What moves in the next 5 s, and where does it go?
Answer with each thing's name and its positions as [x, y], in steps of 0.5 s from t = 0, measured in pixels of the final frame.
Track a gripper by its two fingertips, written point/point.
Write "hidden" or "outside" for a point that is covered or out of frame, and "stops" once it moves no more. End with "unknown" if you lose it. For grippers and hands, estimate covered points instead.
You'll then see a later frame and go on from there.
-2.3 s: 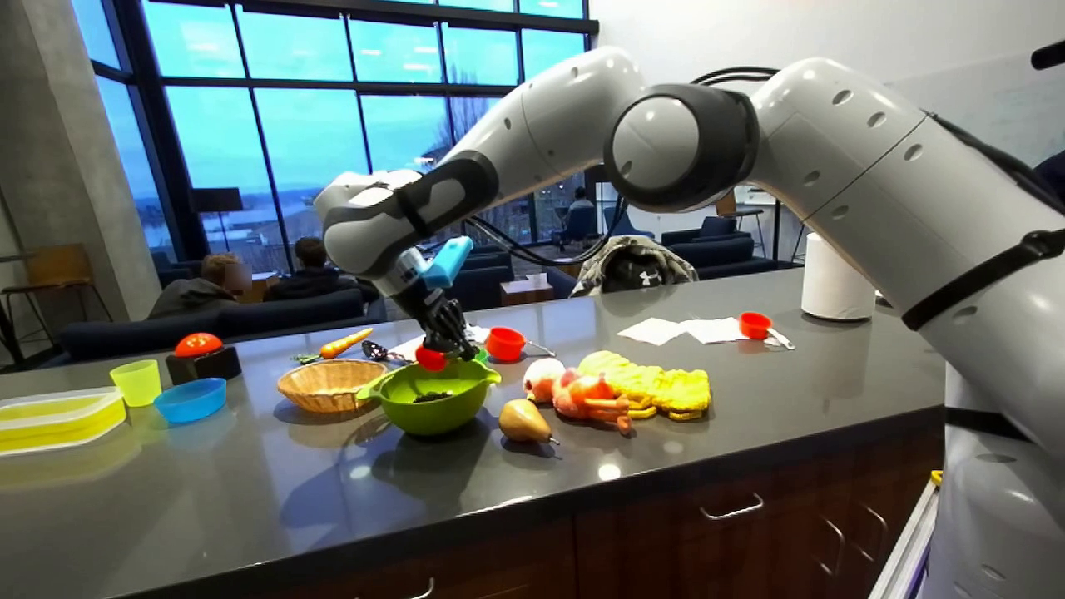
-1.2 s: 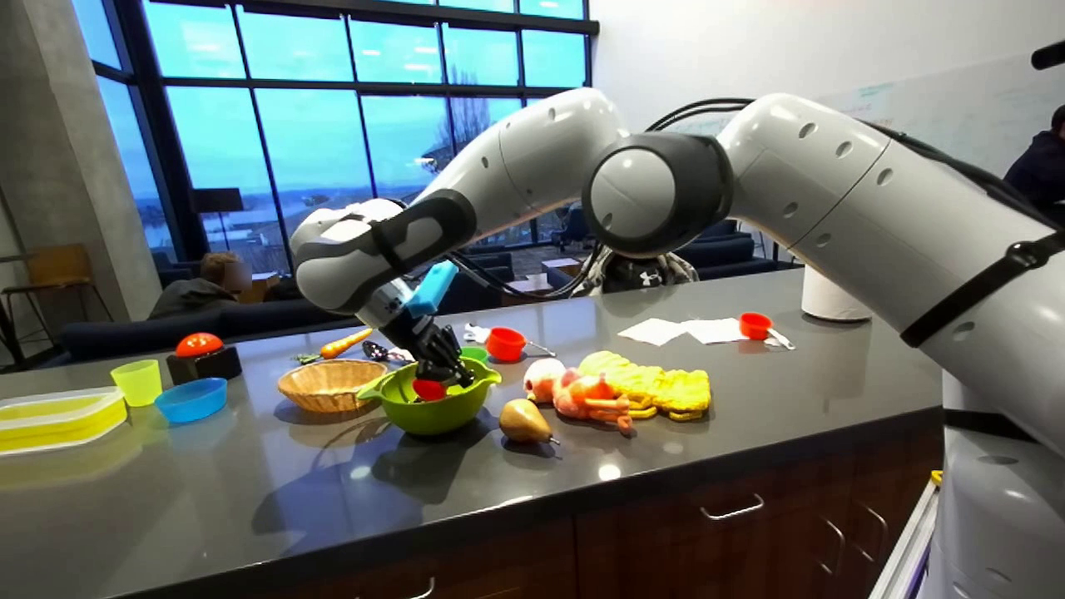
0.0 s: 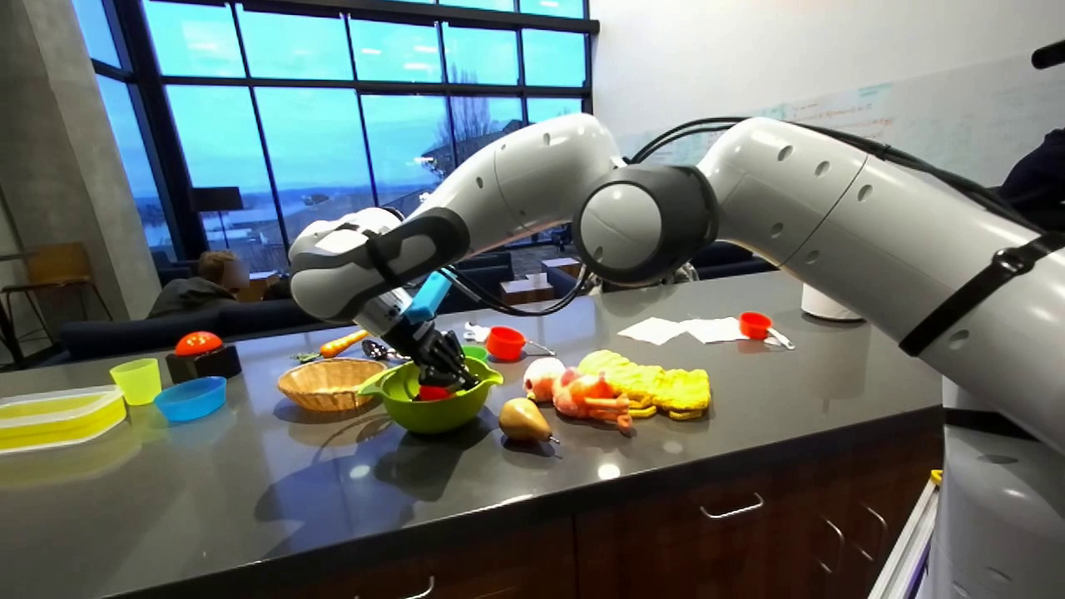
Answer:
red measuring cup: [436, 394] [440, 387] [450, 386] [449, 388] [449, 389] [440, 392] [429, 396] [420, 388] [421, 381] [423, 345] [433, 323]
gripper: [474, 386]/[473, 387] [476, 380]/[476, 382] [487, 375]/[487, 376] [487, 376]/[486, 378] [487, 377]/[486, 378] [482, 388]/[481, 389] [469, 393]/[468, 394] [458, 387]/[457, 388] [459, 374]/[458, 376] [460, 342]/[459, 344] [475, 303]/[475, 304]

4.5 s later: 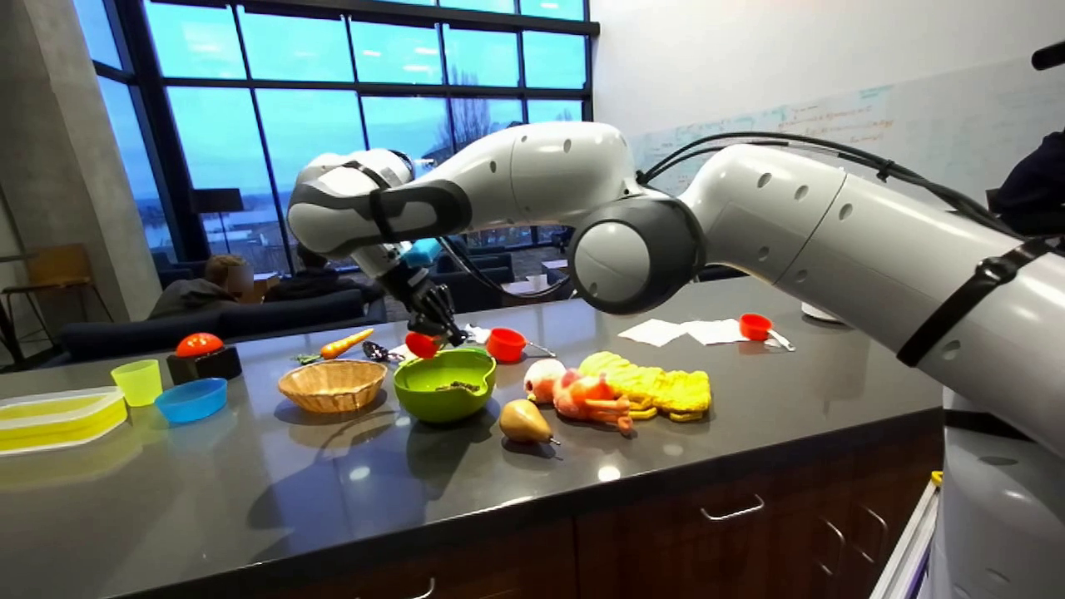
red measuring cup: [423, 343] [434, 321] [444, 299] [436, 298] [414, 278] [399, 266] [396, 247] [412, 216] [426, 189] [437, 140] [459, 113]
gripper: [460, 340]/[459, 341] [476, 300]/[476, 302] [484, 283]/[485, 284] [477, 282]/[478, 283] [449, 247]/[450, 248] [412, 236]/[414, 237] [415, 189]/[417, 188] [430, 152]/[432, 151] [428, 163]/[430, 161] [435, 90]/[437, 88] [439, 64]/[441, 61]

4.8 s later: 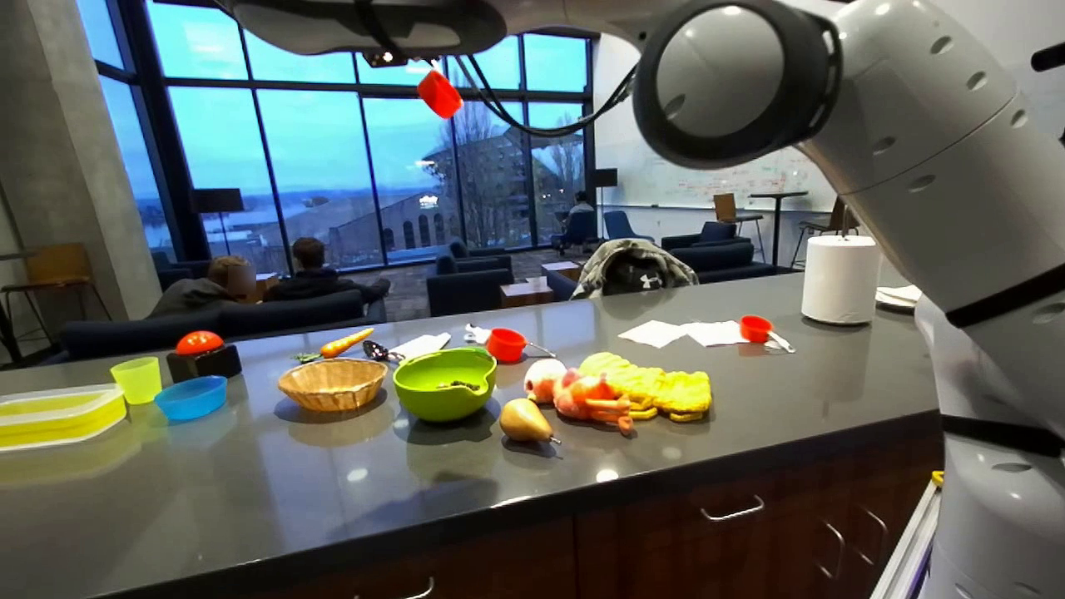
red measuring cup: [439, 93] [489, 142] [539, 192] [500, 254] [449, 275] [434, 293] [431, 298] [428, 302] [423, 312] [414, 329] hidden
gripper: [435, 59]/[437, 56] [459, 101]/[460, 98] [536, 168]/[537, 166] [501, 234]/[503, 232] [449, 241]/[452, 240] [440, 255]/[442, 254] [424, 262]/[427, 261] [429, 262]/[431, 261] [430, 262]/[432, 261] [413, 295]/[415, 294] [394, 304]/[396, 303]

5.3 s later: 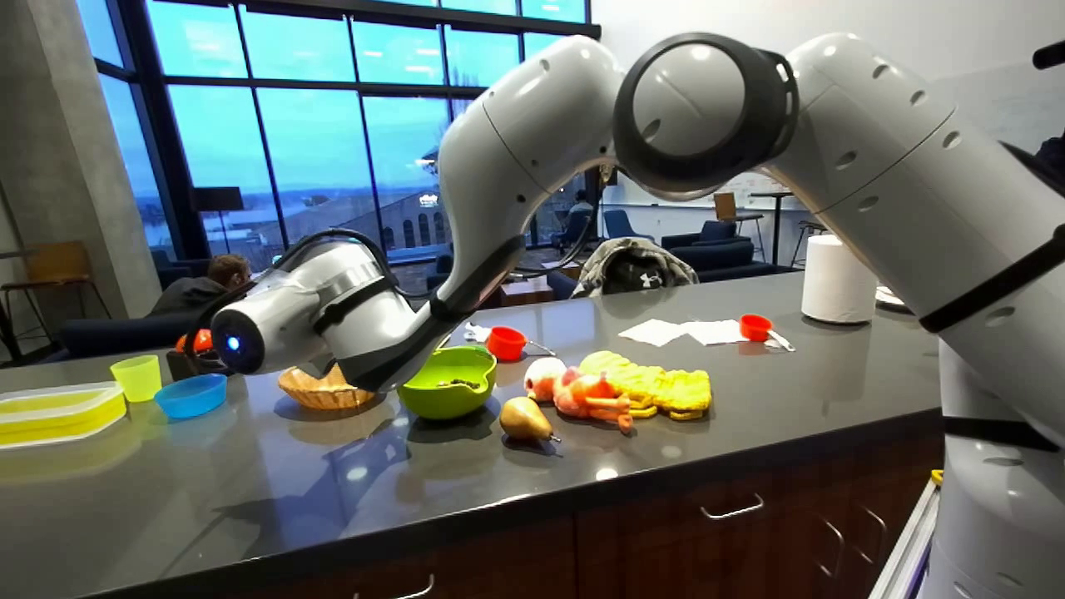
red measuring cup: hidden hidden hidden hidden [430, 357] [449, 363] [458, 368] [445, 365] [429, 373] [413, 380] [418, 382]
gripper: [394, 298]/[396, 298] [412, 272]/[414, 272] [436, 285]/[438, 285] [443, 301]/[445, 301] [443, 315]/[445, 315] [477, 330]/[479, 330] [479, 330]/[481, 330] [467, 323]/[469, 323] [460, 346]/[462, 346] [446, 361]/[448, 362] [449, 351]/[451, 352]

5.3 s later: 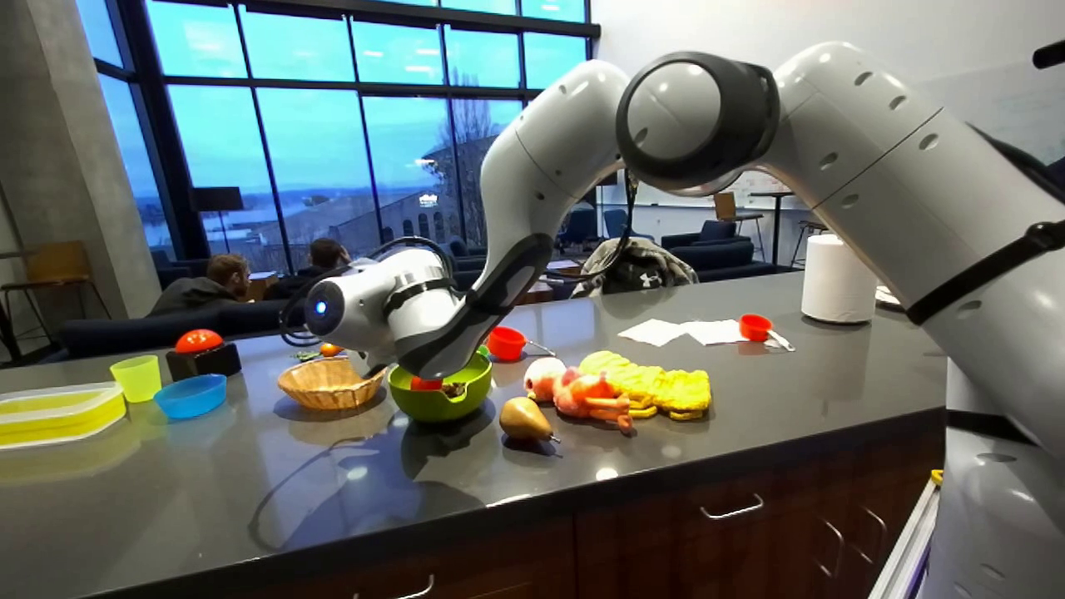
red measuring cup: [426, 383] [419, 383] hidden hidden [456, 369] [454, 376] hidden hidden hidden hidden hidden
gripper: [449, 344]/[451, 345] [444, 350]/[446, 350] [459, 342]/[461, 343] [467, 337]/[469, 337] [460, 324]/[461, 324] [437, 333]/[438, 331] [449, 310]/[449, 308] [430, 277]/[430, 275] [454, 235]/[455, 232] [511, 206]/[512, 203] [560, 206]/[560, 203]

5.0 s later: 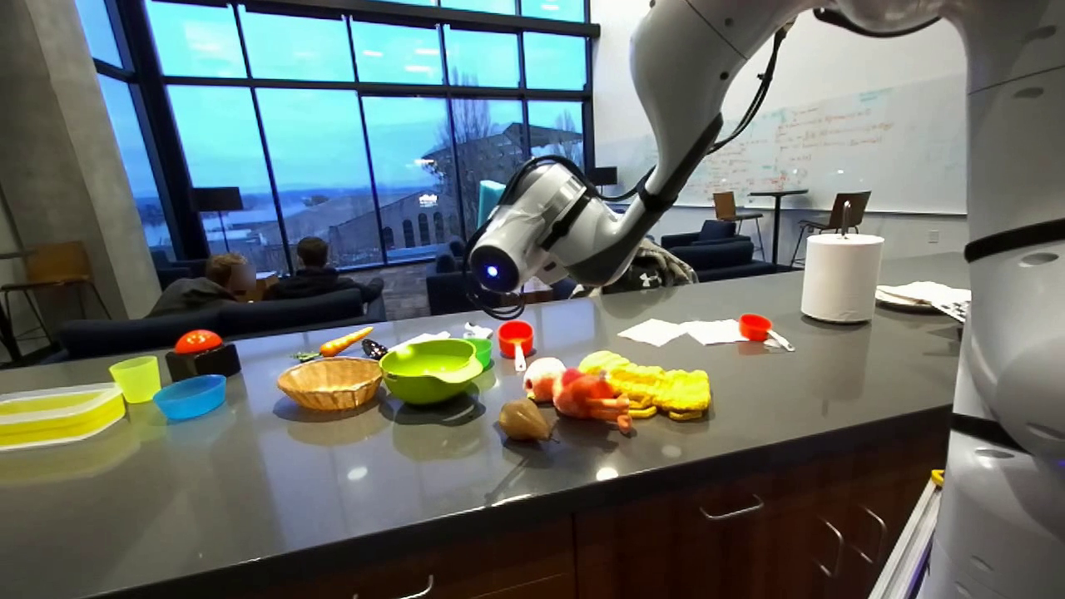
red measuring cup: hidden hidden hidden hidden hidden [607, 356] [601, 357] [592, 359] [582, 365] [576, 373] [576, 373]
gripper: [560, 206]/[560, 203] [594, 231]/[594, 229] [603, 254]/[603, 252] [605, 273]/[606, 271] [606, 281]/[607, 279] [596, 317]/[597, 316] [576, 328]/[578, 326] [575, 331]/[576, 329] [575, 331]/[576, 329] [567, 342]/[583, 325] [563, 346]/[587, 322]

